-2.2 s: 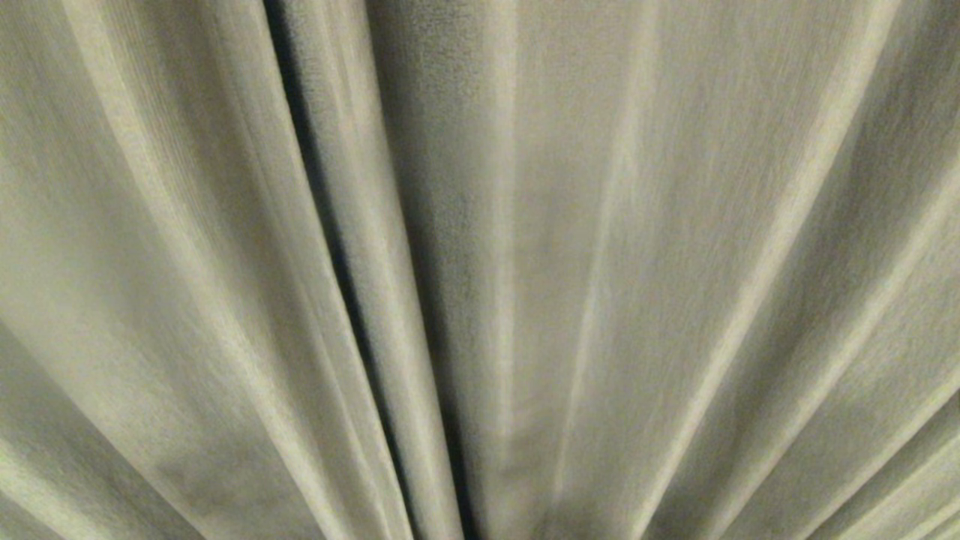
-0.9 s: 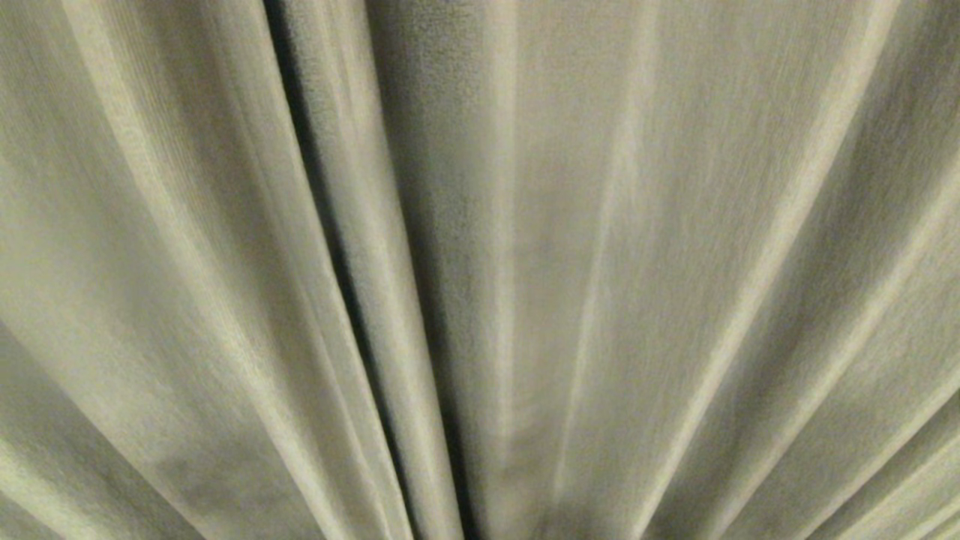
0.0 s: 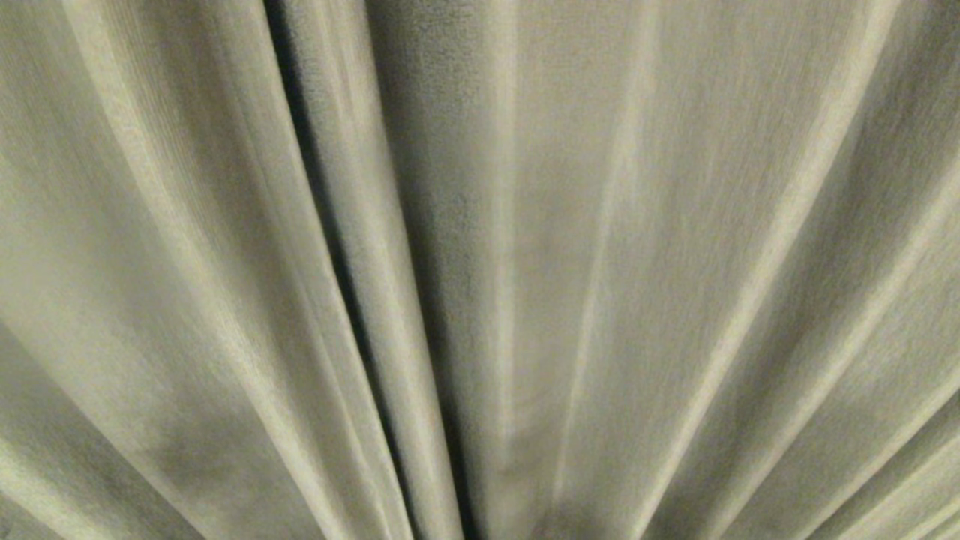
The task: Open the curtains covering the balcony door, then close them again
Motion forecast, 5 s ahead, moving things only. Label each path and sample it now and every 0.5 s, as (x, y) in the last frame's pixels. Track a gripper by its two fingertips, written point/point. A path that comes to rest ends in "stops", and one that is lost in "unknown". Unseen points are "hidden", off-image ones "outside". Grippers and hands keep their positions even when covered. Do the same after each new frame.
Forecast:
beige curtain panel: (168, 285) (168, 285) (168, 285) (170, 285) (177, 285) (174, 287) (158, 292) (158, 292) (173, 289) (190, 286) (196, 285)
beige curtain panel: (645, 261) (645, 261) (645, 261) (646, 261) (650, 261) (647, 261) (636, 260) (636, 260) (649, 261) (664, 261) (671, 261)
robot's left gripper: outside outside outside (48, 219)/(49, 232) (196, 165)/(240, 176) (178, 152)/(278, 175) (80, 133)/(218, 161) (9, 89)/(173, 125) (91, 64)/(243, 90) (184, 53)/(321, 72) (211, 68)/(336, 86)

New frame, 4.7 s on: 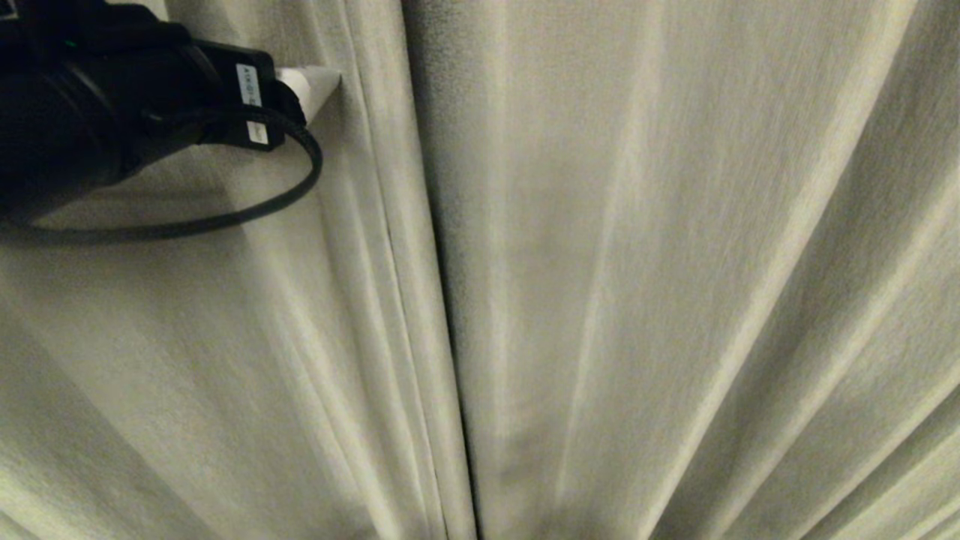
beige curtain panel: (198, 285) (195, 285) (181, 290) (155, 302) (119, 348) (92, 407) (77, 440) (76, 456) (75, 473) (61, 492) (48, 505)
beige curtain panel: (672, 261) (671, 261) (655, 261) (637, 258) (624, 258) stops
robot's left gripper: (205, 64)/(335, 85) (229, 76)/(323, 89) (253, 57)/(259, 58) (169, 45)/(176, 45) outside outside outside outside outside stops

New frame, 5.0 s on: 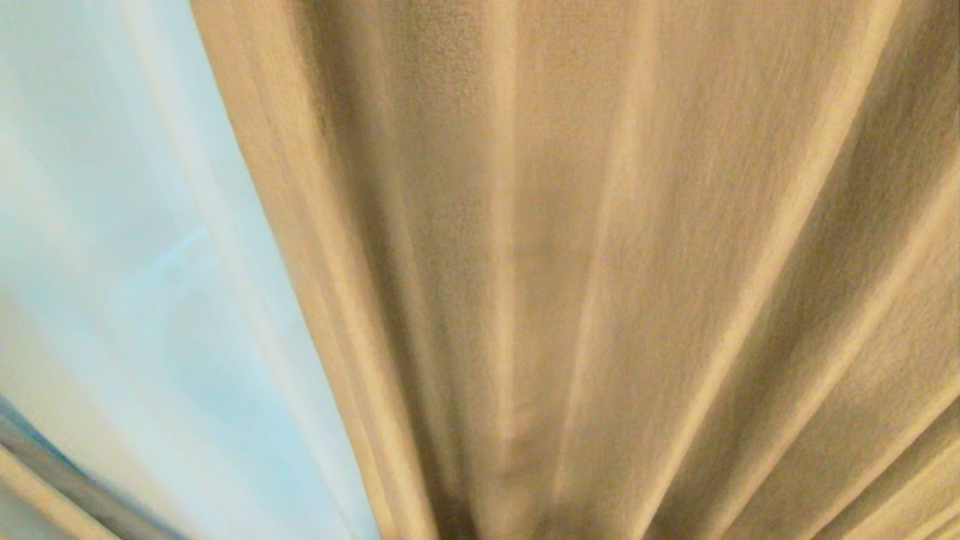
beige curtain panel: (48, 505) (23, 524) (7, 534) hidden hidden hidden hidden (59, 475) (53, 487) (46, 498) (39, 510)
beige curtain panel: (621, 258) (620, 258) (618, 258) (635, 259) (680, 265) (723, 271) (758, 279) (791, 291) (817, 319) (842, 348) (865, 379)

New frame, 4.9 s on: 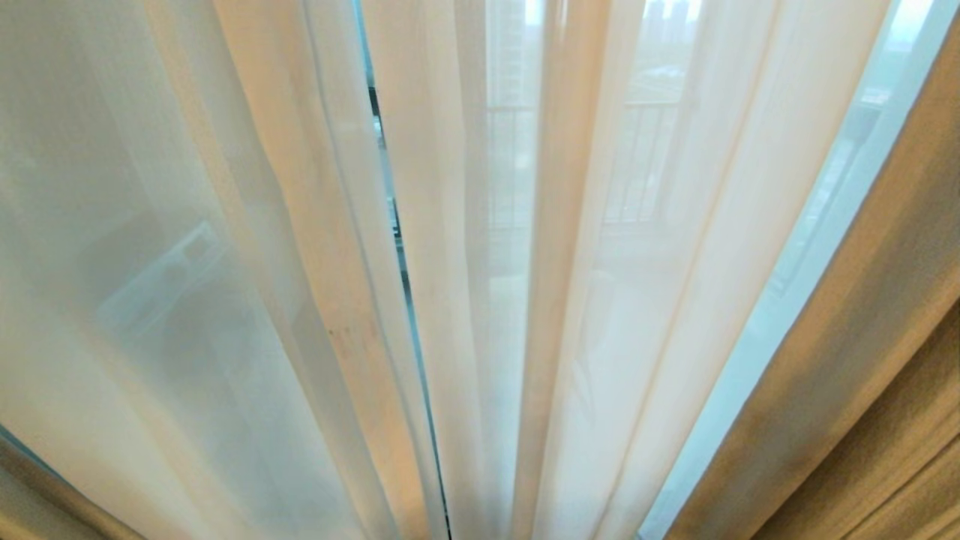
beige curtain panel: (42, 507) (29, 517) (17, 527) (13, 530) (6, 536) hidden hidden hidden hidden hidden hidden
beige curtain panel: (861, 369) (877, 408) (893, 448) (899, 464) (906, 482) (909, 487) (917, 496) (925, 505) (917, 500) stops
robot's left gripper: outside outside outside outside (8, 249)/(9, 249) (112, 375)/(114, 375) (47, 480)/(50, 480) outside outside outside outside

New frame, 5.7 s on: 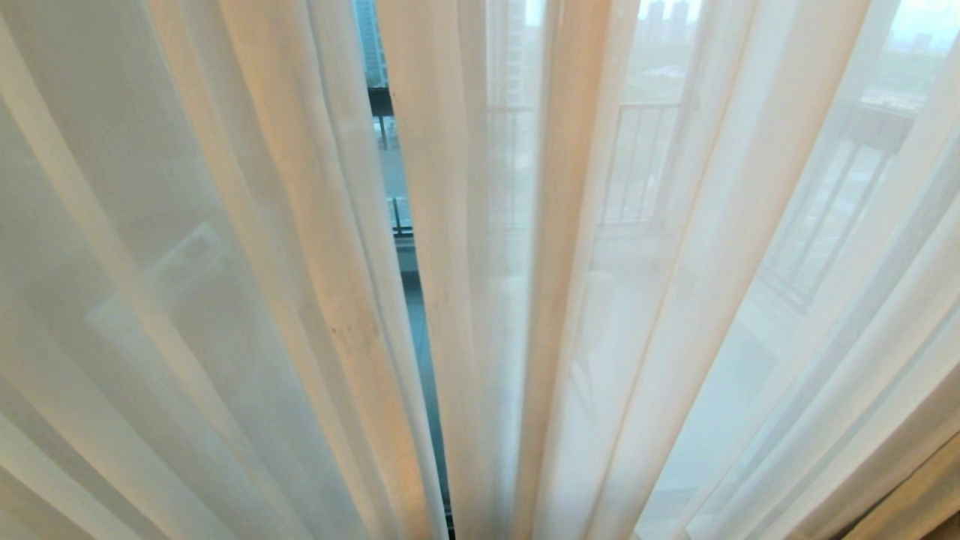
robot's left gripper: outside outside outside outside outside outside (133, 265)/(150, 281) (205, 174)/(267, 211) (248, 147)/(329, 181) (254, 125)/(347, 150) (263, 119)/(358, 141)

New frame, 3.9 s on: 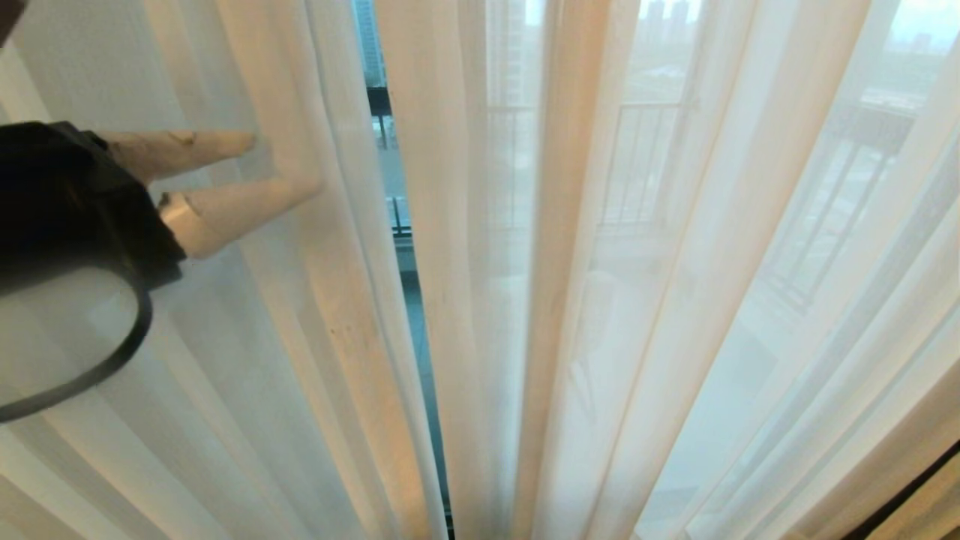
white sheer curtain panel: (202, 279) (204, 279) (205, 279) (205, 279) (204, 279) (191, 284) (173, 291) (156, 297) stops
white sheer curtain panel: (672, 255) (672, 255) (672, 255) (672, 255) (672, 255) (672, 255) (672, 255) (673, 255) (686, 256) (699, 257) (720, 261)
robot's left gripper: (242, 150)/(318, 186) (253, 130)/(343, 157) (258, 118)/(354, 140) (285, 118)/(341, 130) (303, 122)/(306, 122) (257, 101)/(260, 101) (199, 84)/(203, 85) (151, 75)/(155, 75) (123, 78)/(128, 78) (124, 85)/(128, 84) (119, 87)/(124, 87)

